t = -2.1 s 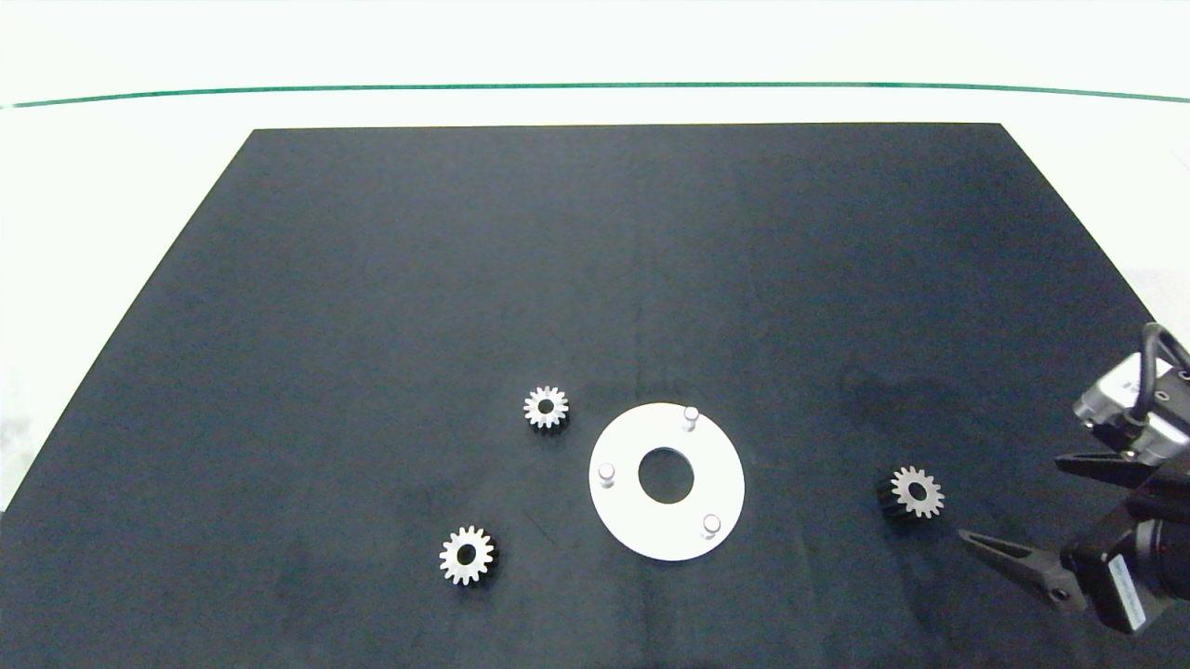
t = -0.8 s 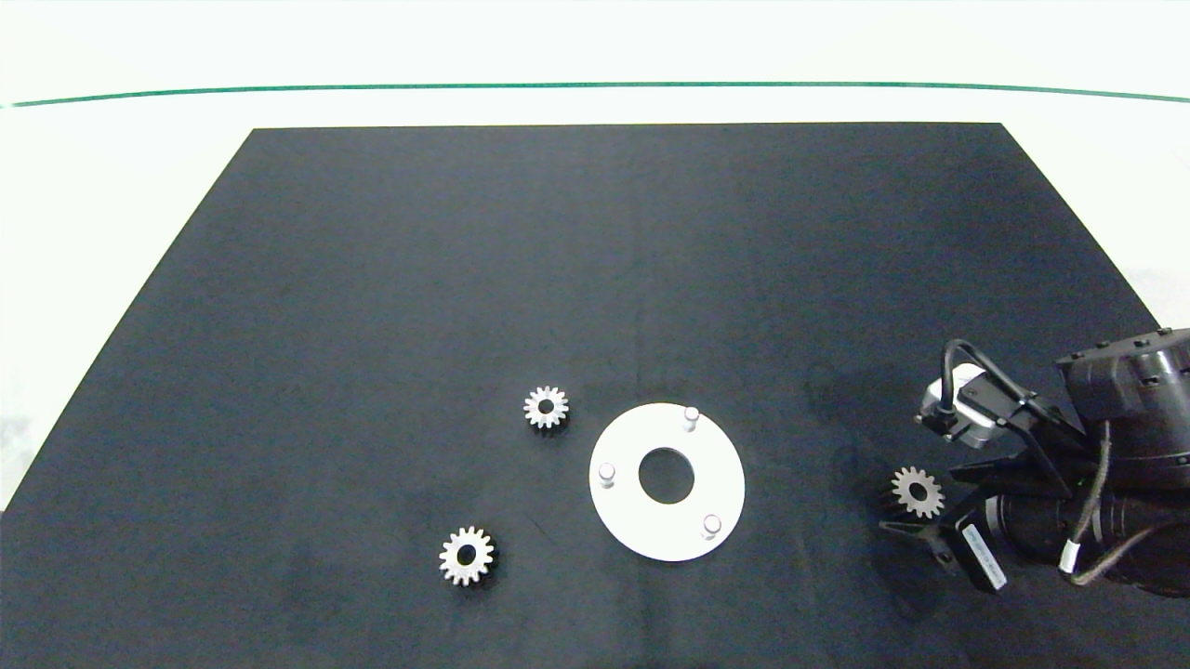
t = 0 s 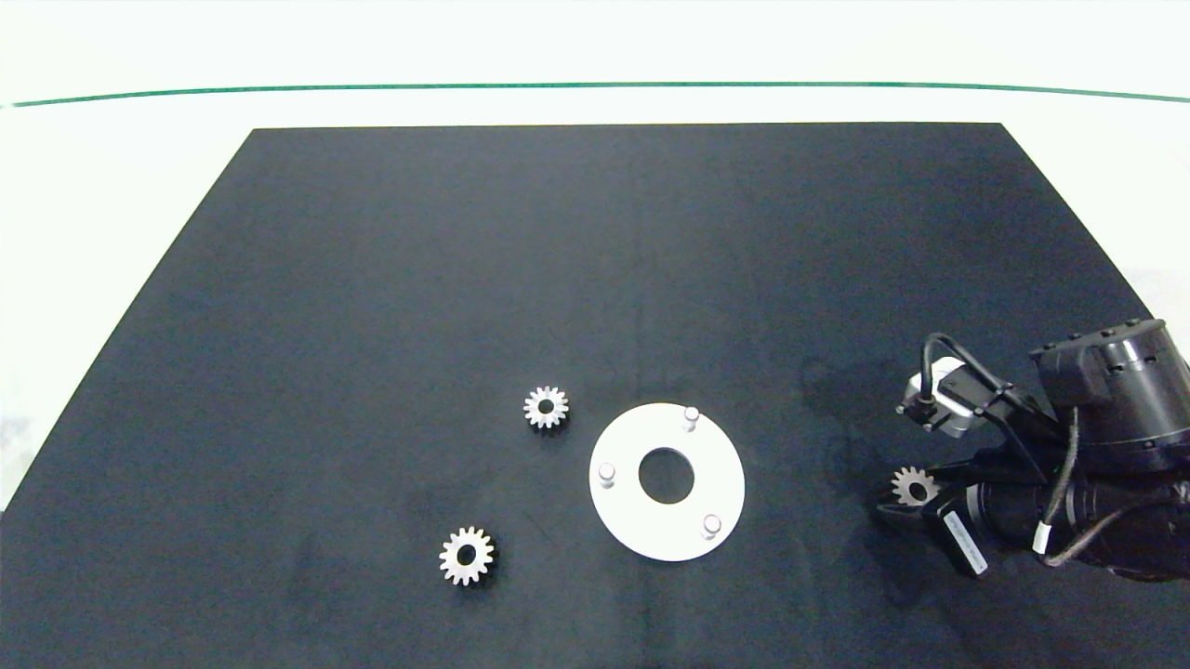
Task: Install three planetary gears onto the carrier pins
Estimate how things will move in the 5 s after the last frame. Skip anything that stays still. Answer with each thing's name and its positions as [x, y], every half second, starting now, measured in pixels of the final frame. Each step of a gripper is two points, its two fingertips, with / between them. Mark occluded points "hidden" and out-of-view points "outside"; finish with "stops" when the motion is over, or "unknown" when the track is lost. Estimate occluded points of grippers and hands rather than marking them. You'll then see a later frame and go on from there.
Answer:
silver gear: [915, 489] [914, 488] [913, 487] [915, 492] [895, 498] [873, 503] [769, 523] [740, 527] [729, 530] [718, 517] [716, 520]
robot's right gripper: [891, 503]/[934, 470] [894, 493]/[925, 470] [895, 494]/[913, 480] [902, 493]/[909, 488] [933, 488]/[940, 481] [865, 498]/[871, 489] [755, 517]/[760, 508] [729, 522]/[733, 513] [721, 524]/[726, 515] [710, 511]/[716, 502] [709, 516]/[714, 506]

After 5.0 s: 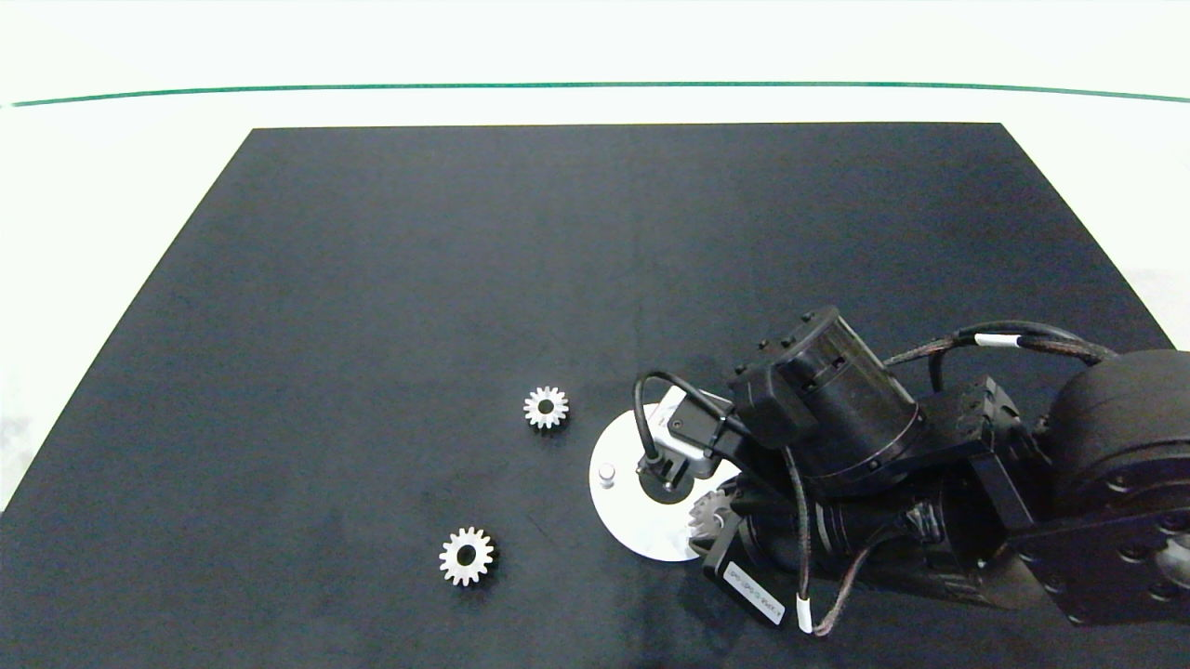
robot's left gripper: outside outside outside outside outside [218, 519]/[313, 629] [361, 544]/[436, 660] [395, 528]/[472, 634] [431, 518]/[507, 616] stops
robot's right gripper: [709, 516]/[714, 506] [703, 517]/[708, 507] [676, 568]/[734, 463] [722, 508]/[796, 412] outside outside stops

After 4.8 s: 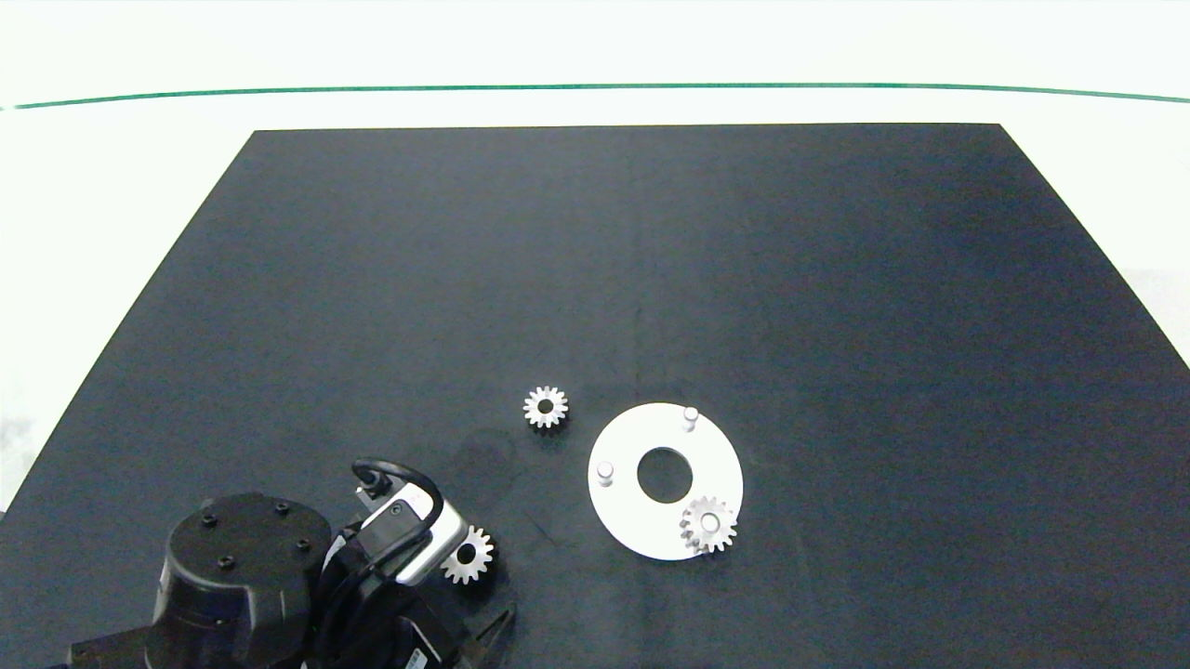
silver gear: [467, 556] [467, 556] [466, 555] [466, 555] [465, 554] [470, 546] [480, 529] [491, 513] [522, 501] [563, 491] [604, 481]
robot's left gripper: [433, 523]/[506, 616] [438, 527]/[500, 605] [445, 534]/[494, 596] [451, 532]/[490, 580] [457, 543]/[484, 576] [462, 554]/[477, 572] [468, 552]/[474, 560] [491, 532]/[499, 541] [540, 459]/[547, 468] [581, 473]/[588, 482] [605, 469]/[612, 478]

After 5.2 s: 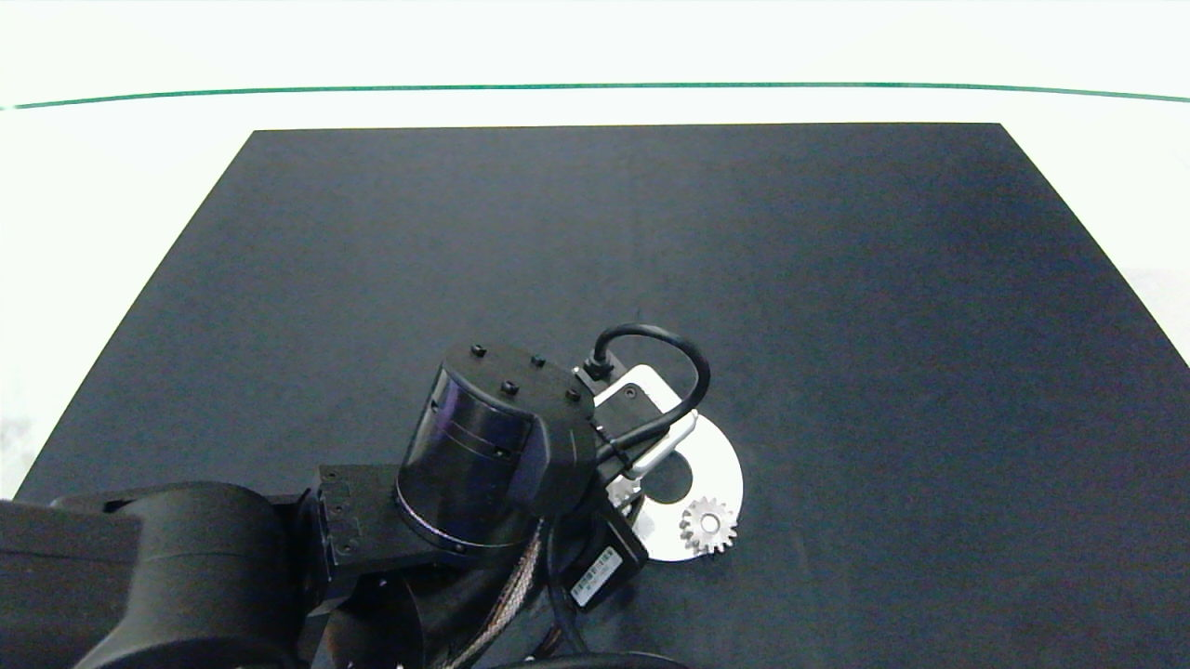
robot's left gripper: [615, 473]/[621, 483] [618, 477]/[624, 486] [618, 473]/[624, 481] [610, 466]/[617, 474] [618, 466]/[624, 475] [619, 465]/[626, 473] [611, 461]/[618, 469] [608, 470]/[615, 479] [577, 428]/[653, 525] [578, 427]/[653, 524] [547, 369]/[626, 455]

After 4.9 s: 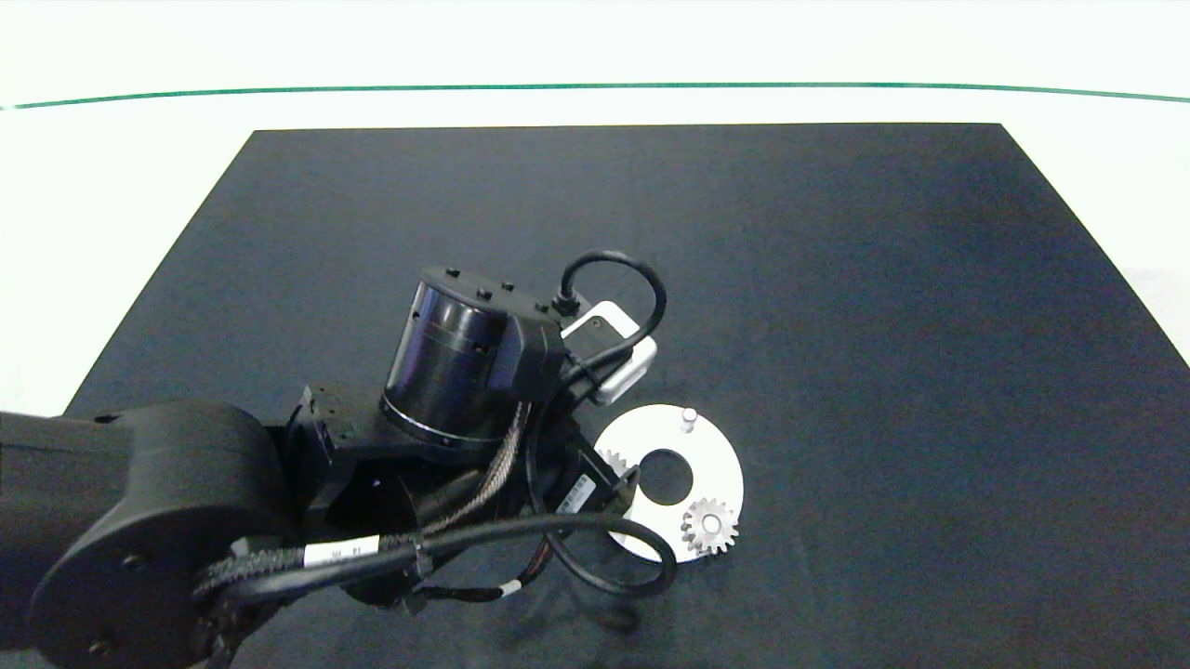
robot's left gripper: [557, 384]/[636, 476] [533, 350]/[612, 428] [522, 362]/[586, 426] [528, 374]/[581, 428] [534, 387]/[574, 429] [545, 397]/[574, 429] [546, 404]/[567, 427] [524, 380]/[592, 453] [521, 379]/[590, 451] [525, 388]/[583, 449] [530, 395]/[578, 446]

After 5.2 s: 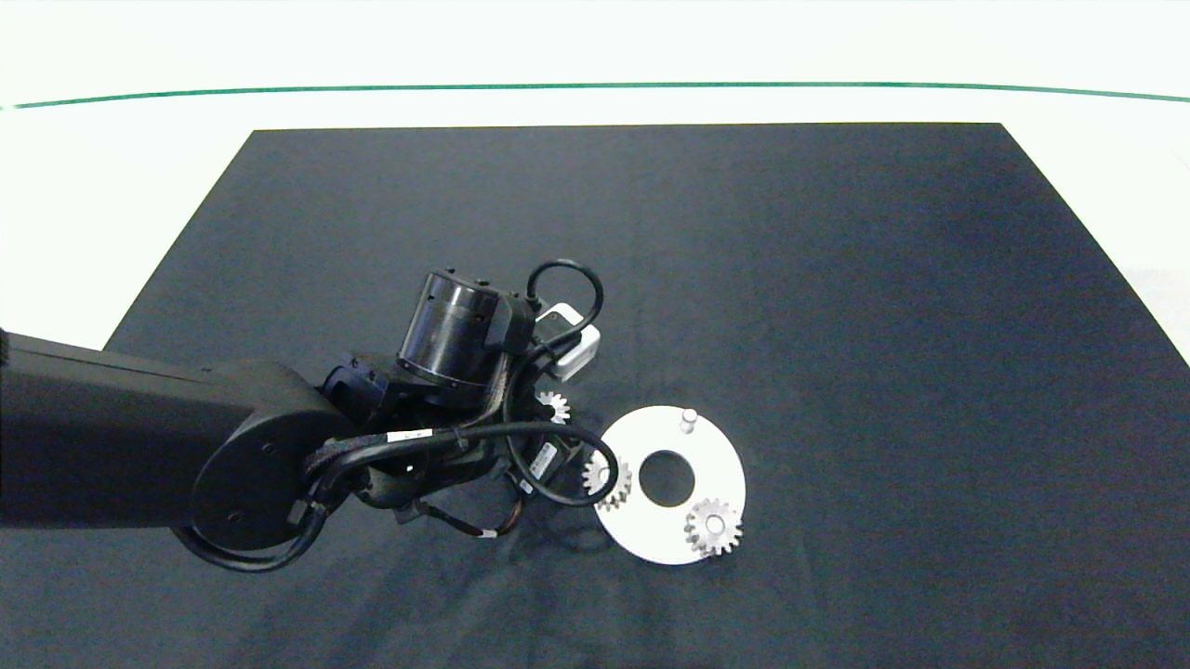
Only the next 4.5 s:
silver gear: [547, 411] [549, 411] [551, 412] [554, 412] [579, 405] [603, 398] [625, 392] hidden hidden hidden
robot's left gripper: [532, 397]/[575, 443] [536, 406]/[569, 440] [543, 409]/[565, 433] [549, 415]/[561, 428] [553, 420]/[556, 423] [564, 400]/[564, 401] [637, 399]/[638, 400] [698, 413]/[699, 414] stops

